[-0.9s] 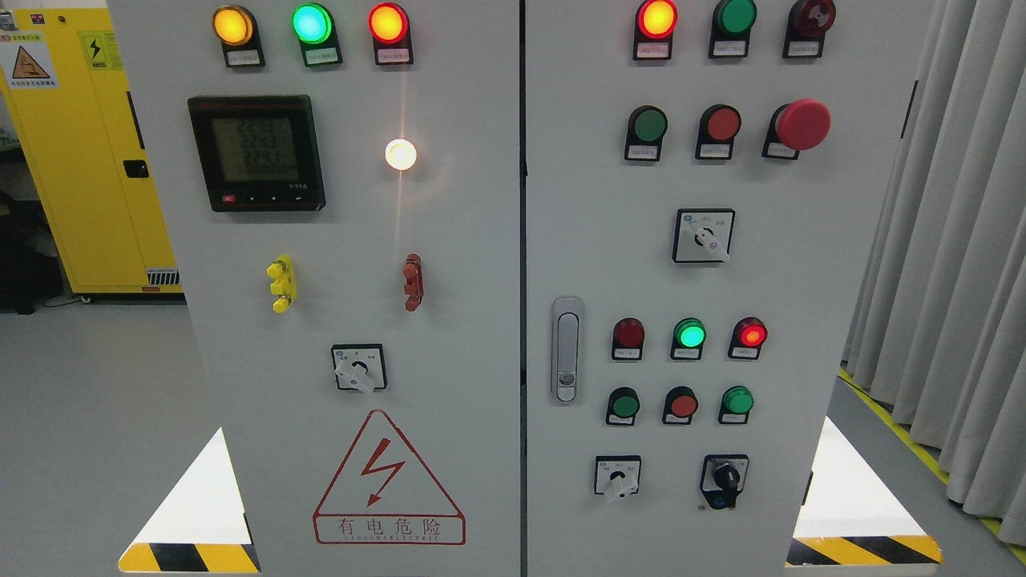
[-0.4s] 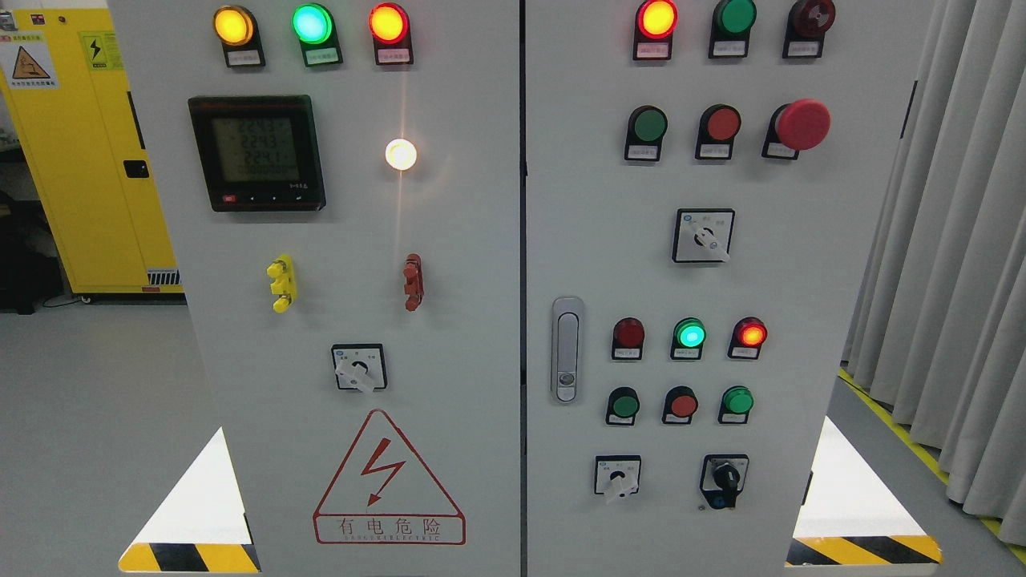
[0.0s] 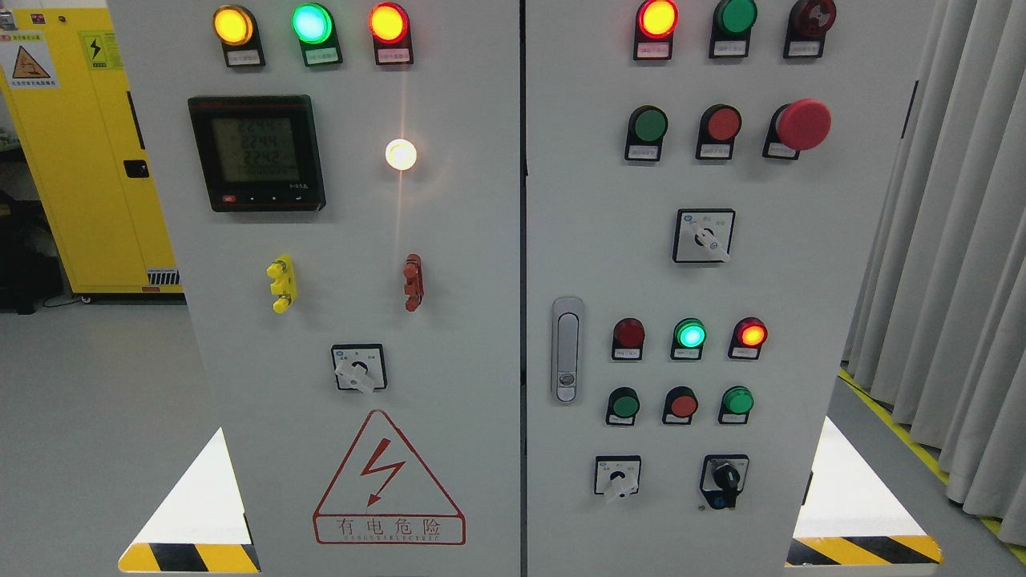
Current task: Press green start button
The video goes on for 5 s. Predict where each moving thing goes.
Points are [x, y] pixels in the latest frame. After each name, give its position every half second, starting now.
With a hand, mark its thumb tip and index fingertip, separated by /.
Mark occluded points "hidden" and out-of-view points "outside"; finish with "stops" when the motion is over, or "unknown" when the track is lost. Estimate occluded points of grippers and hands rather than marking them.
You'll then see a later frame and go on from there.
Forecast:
robot hand: outside outside outside outside outside [673, 575]/[652, 530] [660, 575]/[639, 501] [647, 560]/[627, 456] [637, 530]/[619, 427] [632, 511]/[620, 412] [635, 502]/[624, 405]

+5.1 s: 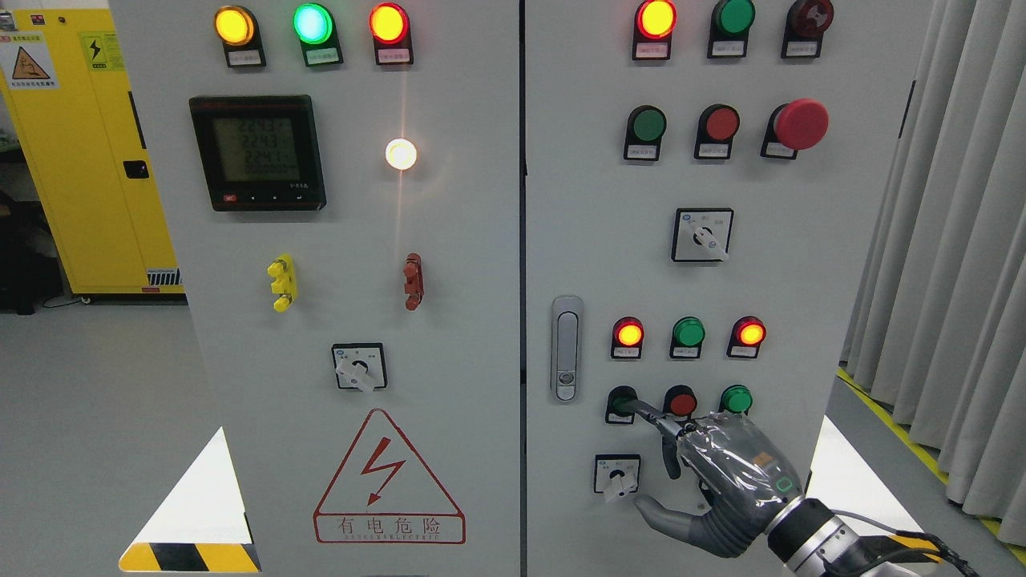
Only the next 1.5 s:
robot hand: [636, 500]/[625, 404] [633, 505]/[630, 409] [624, 521]/[622, 413] [646, 541]/[650, 443]

